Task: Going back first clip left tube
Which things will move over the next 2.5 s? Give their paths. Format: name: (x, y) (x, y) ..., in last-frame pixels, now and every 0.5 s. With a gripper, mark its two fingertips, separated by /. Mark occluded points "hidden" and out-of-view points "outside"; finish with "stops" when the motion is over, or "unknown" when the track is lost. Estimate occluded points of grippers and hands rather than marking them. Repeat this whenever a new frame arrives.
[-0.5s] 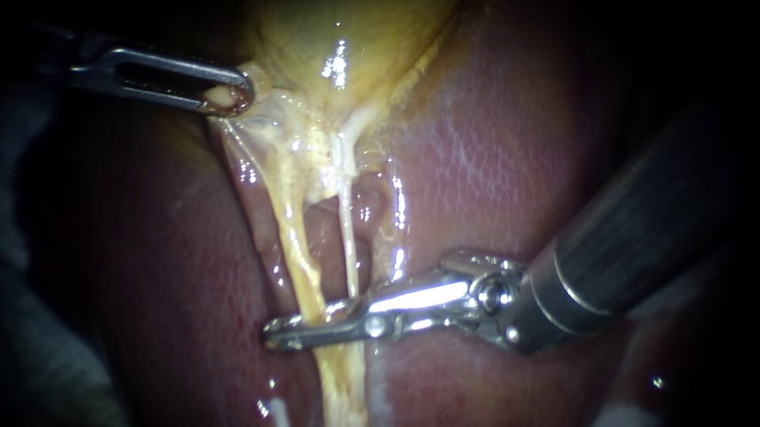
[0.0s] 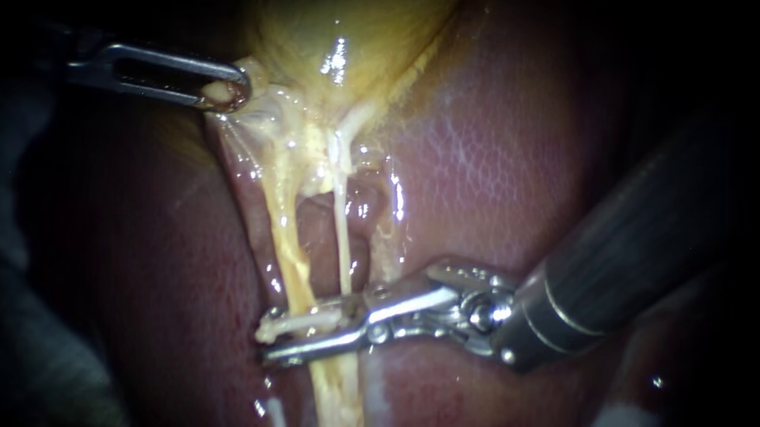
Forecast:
white surgical clip: (299, 325) (298, 316) (296, 316) (294, 316) (306, 320) (330, 330)
yellow gallbladder: (347, 53) (347, 53) (346, 53) (344, 53) (353, 58) (365, 66)
thick yellow tube (cystic duct): (293, 261) (292, 259) (290, 259) (289, 259) (303, 264) (328, 275)
thin white tube (cystic artery): (344, 255) (348, 254) (346, 254) (342, 254) (354, 260) (376, 270)
left gripper: (247, 91)/(249, 81) (248, 90)/(251, 79) (246, 90)/(248, 79) (243, 94)/(246, 83) (260, 104)/(262, 94) (303, 120)/(305, 109)
right gripper: (266, 317)/(262, 356) (281, 281)/(270, 334) (334, 246)/(328, 320) (450, 217)/(450, 299) (456, 211)/(457, 294) (455, 211)/(456, 293)

